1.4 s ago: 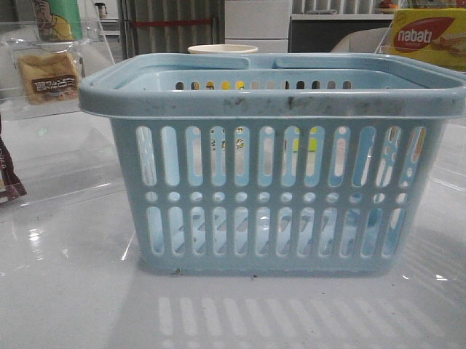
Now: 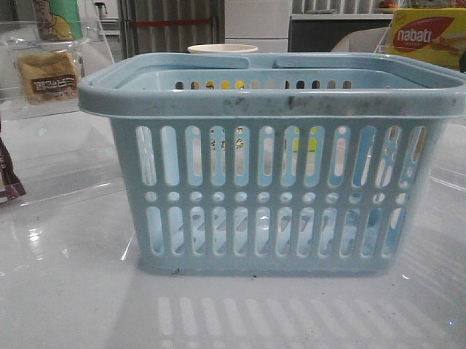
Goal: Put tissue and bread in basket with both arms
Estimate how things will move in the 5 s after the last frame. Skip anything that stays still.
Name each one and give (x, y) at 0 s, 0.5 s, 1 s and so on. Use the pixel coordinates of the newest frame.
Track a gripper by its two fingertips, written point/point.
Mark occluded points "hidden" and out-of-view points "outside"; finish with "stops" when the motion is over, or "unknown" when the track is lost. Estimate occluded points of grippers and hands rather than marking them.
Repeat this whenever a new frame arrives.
left gripper: outside outside outside outside outside outside outside outside outside (44, 24)/(0, 35) (56, 53)/(5, 69)

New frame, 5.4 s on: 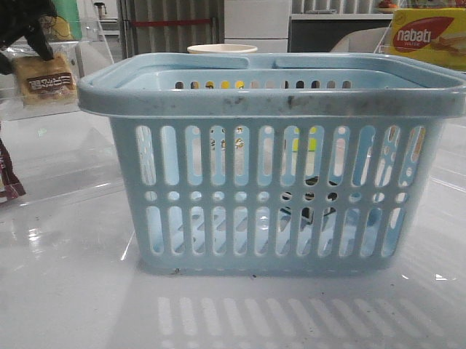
bread slice in clear wrapper: (45, 77) (50, 74) (95, 44) (147, 30) (192, 109) (234, 177) (255, 192) stops
black and white tissue pack: (310, 201) (310, 201) (310, 201) (310, 201) (310, 201) (314, 200) (329, 199) stops
left gripper: (49, 59)/(9, 72) (32, 61)/(15, 66) outside outside outside (235, 49)/(205, 49) outside outside outside outside outside

